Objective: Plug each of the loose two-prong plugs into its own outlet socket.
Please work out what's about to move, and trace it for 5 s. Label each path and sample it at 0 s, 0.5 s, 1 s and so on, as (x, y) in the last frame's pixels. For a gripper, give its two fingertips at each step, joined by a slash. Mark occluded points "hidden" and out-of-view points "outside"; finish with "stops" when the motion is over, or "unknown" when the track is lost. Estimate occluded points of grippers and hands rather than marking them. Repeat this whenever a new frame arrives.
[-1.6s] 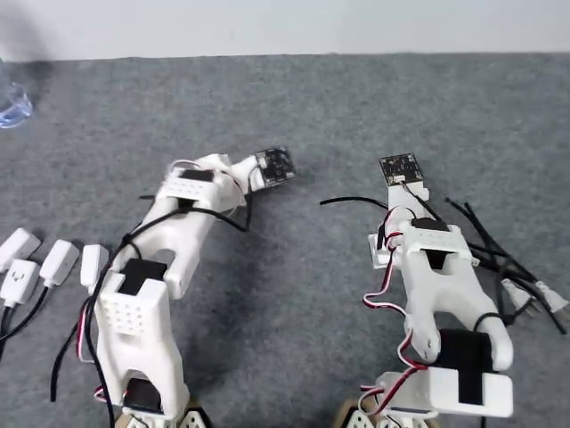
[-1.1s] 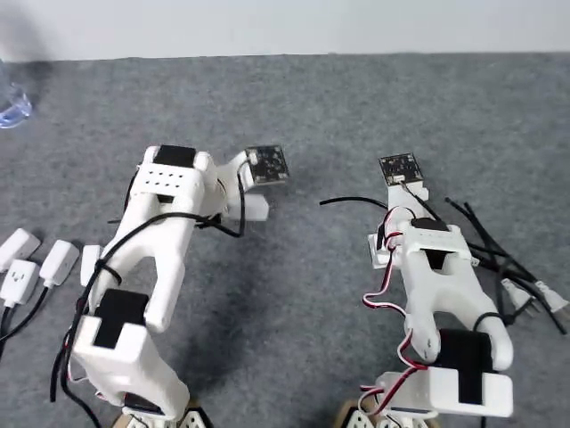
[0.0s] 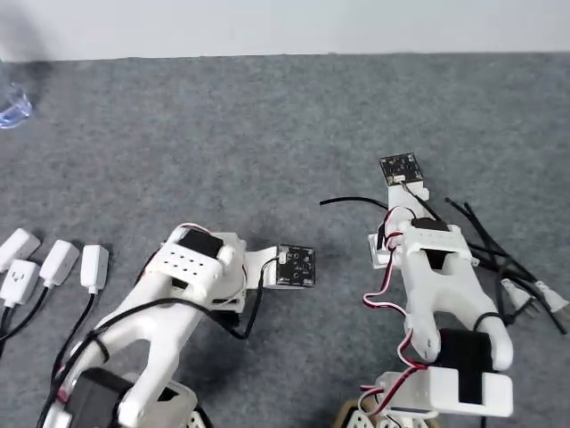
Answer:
white two-prong plug with black cord: (429, 231) (429, 231) (429, 231) (429, 231) (431, 241) (429, 243) (406, 247) (373, 254) (364, 273) (361, 280) (361, 280)
left gripper: (242, 265)/(234, 317) (218, 268)/(221, 304) (195, 271)/(208, 291) (185, 272)/(203, 285) stops
right gripper: (405, 235)/(419, 233) (427, 240)/(445, 230) (449, 246)/(471, 228) (435, 246)/(458, 219) (408, 241)/(424, 218) (405, 241)/(416, 226) (389, 238)/(402, 228) (366, 235)/(384, 232) (363, 249)/(388, 250) (366, 253)/(387, 245) (370, 255)/(384, 234)

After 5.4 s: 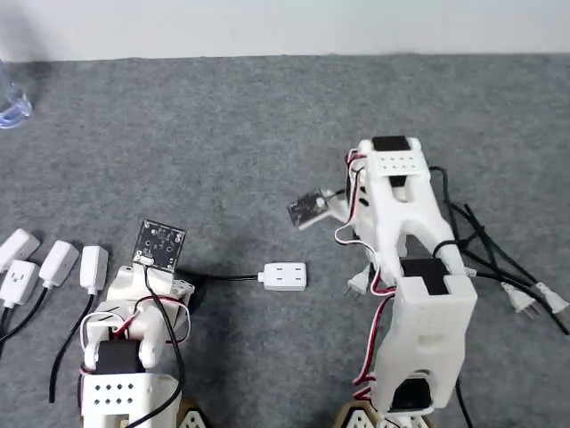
white two-prong plug with black cord: (361, 280) (370, 288) (380, 295) (388, 300) (388, 300) hidden hidden (389, 298) (389, 298) (395, 282) (412, 258)
right gripper: (372, 275)/(379, 250) (363, 291)/(377, 266) (391, 292)/(398, 263) (411, 298)/(412, 265) (391, 319)/(394, 283) (357, 302)/(364, 269) (367, 263)/(378, 241) (378, 224)/(391, 212) (383, 226)/(395, 215) (401, 206)/(413, 197) (466, 212)/(478, 207)

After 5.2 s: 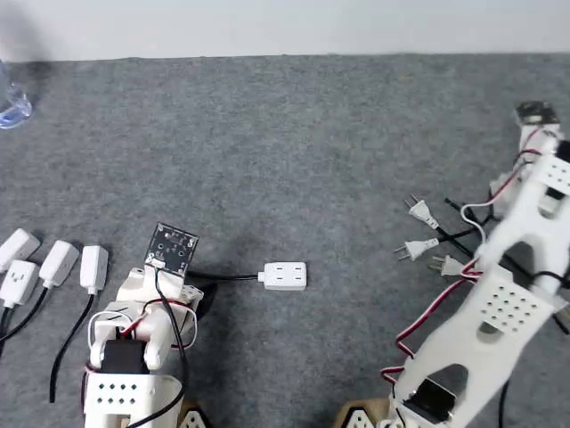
white two-prong plug with black cord: (419, 248) (419, 248) (419, 248) (419, 248) (408, 247) (365, 238) (329, 237) (311, 247) (305, 254) hidden hidden
left gripper: (187, 269)/(216, 285) (187, 269)/(216, 285) (187, 270)/(217, 286) (188, 270)/(218, 287) (188, 270)/(218, 287) (185, 266)/(217, 279) (222, 228)/(272, 242) (221, 215)/(275, 227) (212, 211)/(266, 220) stops
right gripper: (492, 214)/(504, 211) (457, 209)/(480, 193) (436, 232)/(454, 209) (423, 257)/(434, 231) (410, 256)/(416, 236) (365, 247)/(370, 228) (324, 245)/(332, 227) (307, 255)/(315, 237) (298, 260)/(305, 243) (289, 259)/(297, 242) (286, 259)/(294, 242)

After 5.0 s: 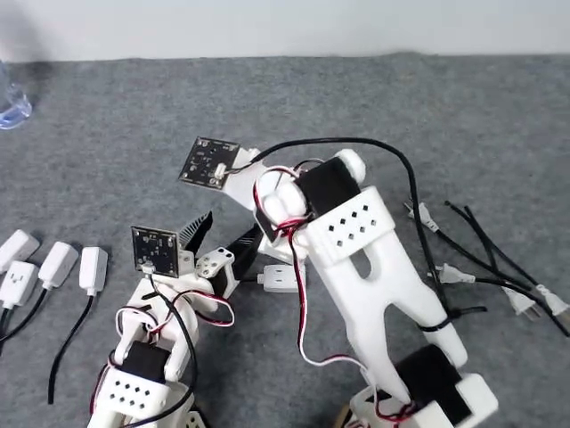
white outlet socket with black cord: (284, 278) (284, 278) (284, 278) (284, 278) (284, 278) (284, 278) (284, 278) (281, 280) (276, 282) (273, 284) (269, 285)
white two-prong plug with black cord: hidden hidden hidden hidden (300, 258) (304, 264) (303, 272) (298, 276) (292, 277) (288, 277) (286, 277)
left gripper: (211, 211)/(265, 220) (210, 211)/(265, 220) (202, 211)/(257, 217) (165, 221)/(220, 223) (127, 246)/(180, 245) (127, 264)/(177, 264) stops
right gripper: (286, 259)/(294, 242) (281, 262)/(289, 245) (282, 261)/(290, 244) (290, 260)/(298, 243) (299, 262)/(306, 245) (304, 269)/(311, 252) (305, 277)/(309, 260) (300, 281)/(304, 264) (296, 287)/(296, 268) (287, 284)/(288, 261) (277, 279)/(280, 251)

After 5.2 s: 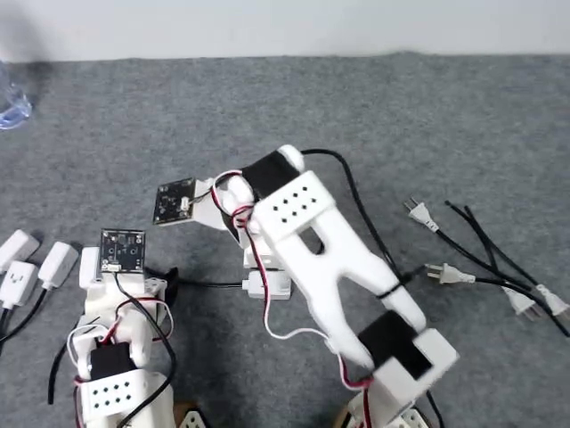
white outlet socket with black cord: (268, 285) (268, 285) (268, 285) (268, 285) (269, 285) (269, 284) (265, 276) (243, 238) (221, 201) (201, 161) (188, 132)
white two-prong plug with black cord: (285, 276) (285, 276) (285, 276) (285, 276) (286, 276) (288, 275) (284, 267) (259, 226) (234, 186) (209, 143) (192, 111)
left gripper: (127, 268)/(176, 268) (128, 269)/(177, 270) (175, 265)/(211, 286) (217, 255)/(238, 308) (233, 260)/(247, 305) (249, 265)/(255, 303) (257, 263)/(258, 292) (230, 229)/(241, 252) (204, 195)/(224, 212) (184, 158)/(209, 172) (174, 131)/(199, 142)
right gripper: (273, 276)/(276, 247) (300, 271)/(314, 239) (402, 269)/(424, 252) (411, 280)/(430, 272) (410, 281)/(428, 274) (410, 283)/(426, 277) (409, 284)/(425, 278) stops

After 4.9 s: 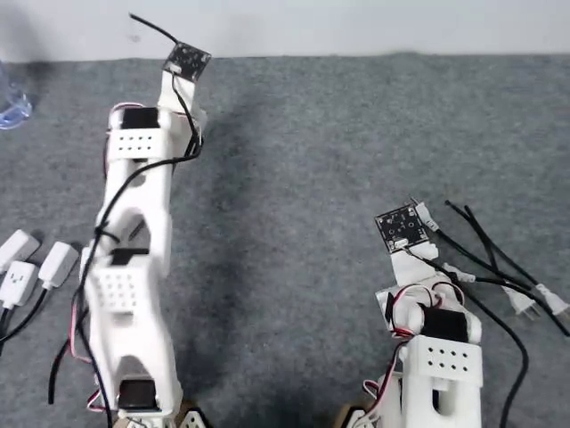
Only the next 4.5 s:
white outlet socket with black cord: (187, 129) (193, 143) (197, 152) stops
white two-prong plug with black cord: (191, 109) (196, 122) (201, 131) stops
left gripper: (173, 128)/(198, 139) (178, 143)/(204, 154) (182, 152)/(213, 169) (181, 152)/(221, 180) (159, 153)/(201, 178) (105, 190)/(158, 215) (86, 246)/(142, 263) (80, 265)/(127, 277) (79, 266)/(113, 274) (73, 258)/(101, 265)
right gripper: (407, 284)/(423, 279) (404, 286)/(420, 280) (403, 286)/(419, 281) (403, 286)/(419, 281) (403, 286)/(419, 281) (403, 286)/(419, 281) (402, 288)/(418, 282) (398, 289)/(414, 283) stops

